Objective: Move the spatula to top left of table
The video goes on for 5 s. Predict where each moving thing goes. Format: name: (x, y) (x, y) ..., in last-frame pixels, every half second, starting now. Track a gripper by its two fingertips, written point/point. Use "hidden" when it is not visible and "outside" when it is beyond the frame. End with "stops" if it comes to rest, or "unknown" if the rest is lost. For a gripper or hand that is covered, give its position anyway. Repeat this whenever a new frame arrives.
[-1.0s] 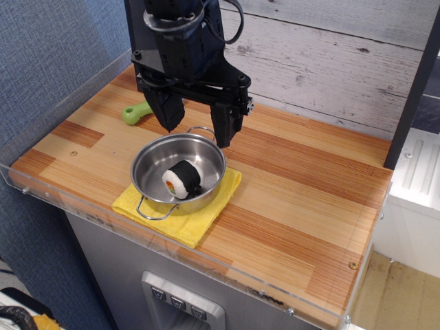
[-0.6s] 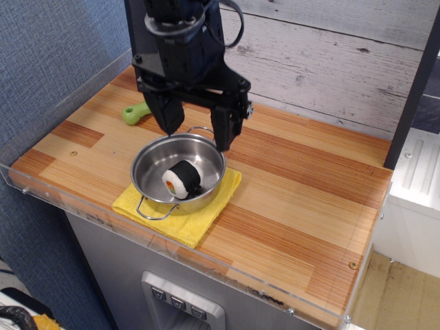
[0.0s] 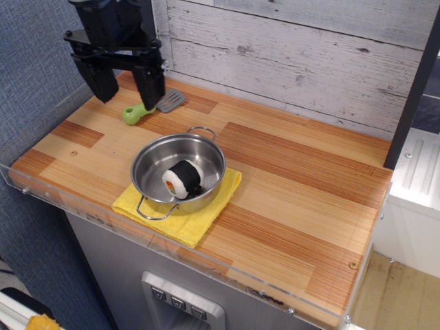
green-handled gray spatula: (154, 106) (154, 106) (154, 106) (154, 106) (154, 106) (153, 106) (146, 105) (168, 89) (267, 134) (270, 178) (273, 222)
black robot gripper: (104, 102)/(150, 110) (103, 80)/(144, 87) (128, 81)/(166, 93) (123, 102)/(159, 115) (111, 121)/(144, 133) (120, 126)/(141, 132) (114, 128)/(137, 131) (140, 119)/(170, 122) (236, 166)/(269, 175) (241, 214)/(273, 220) (245, 262)/(276, 266)

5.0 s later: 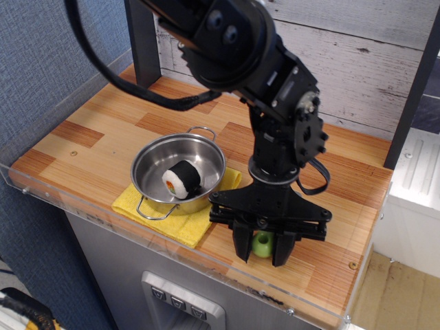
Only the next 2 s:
black robot gripper: (245, 262)/(276, 266) (222, 216)/(272, 223) (192, 143)/(256, 151) (202, 105)/(257, 113) (206, 97)/(256, 107)

